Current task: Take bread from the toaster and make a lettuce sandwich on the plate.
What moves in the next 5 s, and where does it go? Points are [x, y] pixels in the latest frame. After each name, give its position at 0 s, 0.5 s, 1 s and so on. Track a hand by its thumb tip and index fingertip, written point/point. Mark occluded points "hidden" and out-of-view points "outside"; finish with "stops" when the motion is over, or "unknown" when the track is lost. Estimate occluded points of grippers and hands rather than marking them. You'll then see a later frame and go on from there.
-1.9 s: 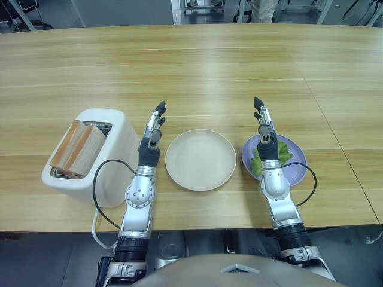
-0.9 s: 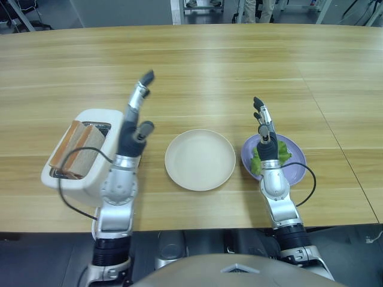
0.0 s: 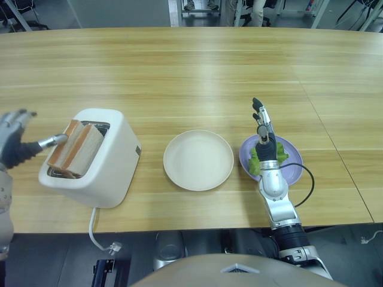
left robot hand: [66, 138]/[35, 114] [73, 142]/[44, 123] [87, 144]/[60, 115] [82, 144]/[55, 115] [78, 143]/[50, 114] [77, 142]/[50, 111] [79, 145]/[58, 115] [74, 147]/[57, 115] [76, 154]/[64, 122] [80, 157]/[72, 130] [81, 149]/[72, 129]

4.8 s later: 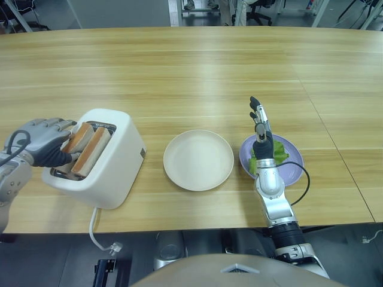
white bread slice: [75, 149] [76, 143] [73, 123] [84, 84] [150, 95] [195, 138] [200, 157] [200, 166] stops
green lettuce leaf: [270, 157] [270, 157] [270, 157] [270, 157] [270, 157] [270, 157] [270, 157] [270, 157] [270, 151] [272, 148] [253, 143]
left robot hand: [81, 155]/[74, 134] [80, 139]/[71, 122] [73, 114]/[62, 99] [77, 72]/[67, 55] [145, 80]/[140, 67] [195, 124]/[192, 114] [205, 144]/[203, 132] [211, 150]/[210, 136] [188, 125]/[186, 102] [159, 93]/[155, 60] [94, 94]/[84, 65]
right robot hand: [259, 127]/[251, 97] [259, 127]/[251, 97] [260, 126]/[252, 96] [267, 123]/[261, 91] [300, 112]/[296, 74] [293, 132]/[295, 93] [275, 159]/[276, 124] [272, 175]/[267, 144] [273, 165]/[270, 146] [277, 158]/[273, 146] [261, 144]/[256, 136]

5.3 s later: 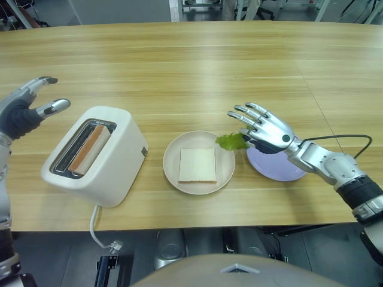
white bread slice: [91, 151] [91, 151] [91, 151] [91, 151] [91, 151] [90, 151] [88, 150] [84, 135] [94, 115] [139, 118] [185, 121]
green lettuce leaf: [236, 141] [201, 141] [180, 139] [187, 146] [193, 153] [197, 157] stops
left robot hand: [69, 103]/[57, 80] [76, 105]/[64, 83] [81, 105]/[71, 84] [91, 118]/[79, 96] [101, 131]/[87, 108] [105, 143]/[89, 122] [99, 149]/[85, 133] [88, 130]/[75, 116] [93, 104]/[80, 90] [141, 105]/[131, 92] [189, 106]/[181, 95]
right robot hand: [245, 140]/[241, 131] [211, 138]/[205, 129] [189, 137]/[183, 129] [195, 153]/[186, 134] [202, 170]/[189, 139] [206, 179]/[192, 141] [208, 177]/[195, 136] [211, 171]/[201, 127] [222, 160]/[219, 112] [242, 142]/[250, 90] [262, 125]/[280, 67]

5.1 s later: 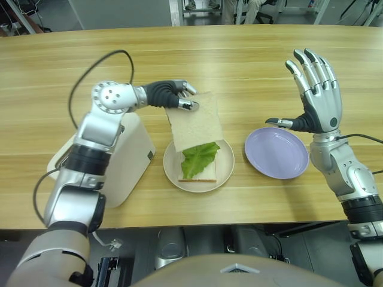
white bread slice: [197, 166] [199, 166] [200, 166] [200, 168] [198, 168] [197, 161] [195, 155] [192, 152] [195, 143] [196, 131] [198, 122]
white bread slice: [194, 122] [198, 147] [200, 158] [200, 160] [198, 160] [196, 154] [195, 147] [192, 145] [195, 136] [196, 123] [198, 113]
green lettuce leaf: [197, 157] [200, 158] [203, 158] [204, 158] [202, 158] [201, 152] [199, 146] [196, 144] [199, 135] [200, 123] [201, 114]
beige plate: [199, 163] [200, 162] [201, 162] [202, 164] [200, 164] [198, 158] [197, 151] [193, 149] [197, 139] [198, 128] [200, 118]
left robot hand: [198, 106]/[191, 96] [204, 134]/[200, 125] [207, 144]/[206, 135] [206, 132]/[210, 117] [178, 122]/[194, 90] [180, 169]/[191, 148] [181, 216]/[187, 206] [186, 197]/[189, 187] [188, 178]/[190, 168] [190, 158]/[190, 148] [193, 137]/[190, 126]
right robot hand: [266, 121]/[287, 62] [263, 124]/[283, 65] [260, 125]/[279, 66] [258, 129]/[274, 72] [250, 151]/[252, 105] [241, 187]/[237, 158] [231, 224]/[221, 211] [222, 205]/[214, 193] [214, 181]/[208, 171] [207, 159]/[205, 147] [205, 139]/[207, 123]

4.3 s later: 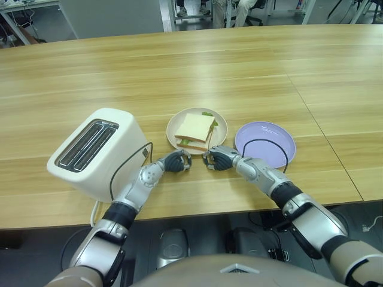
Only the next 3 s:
white bread slice: [196, 135] [198, 125] [200, 116] [200, 112] stops
white bread slice: [195, 127] [197, 117] [199, 107] [199, 103] stops
green lettuce leaf: [199, 127] [201, 118] [202, 108] [203, 105] stops
beige plate: [197, 132] [199, 122] [201, 112] [202, 108] stops
left robot hand: [189, 166]/[190, 157] [192, 145]/[190, 135] [195, 124]/[191, 113] [166, 119]/[166, 85] [123, 130]/[130, 62] [115, 138]/[127, 61] [113, 137]/[124, 61]
right robot hand: [208, 167]/[204, 157] [206, 147]/[206, 132] [204, 127]/[208, 108] [232, 115]/[240, 79] [277, 112]/[286, 53] [292, 110]/[298, 48] [293, 109]/[298, 48]

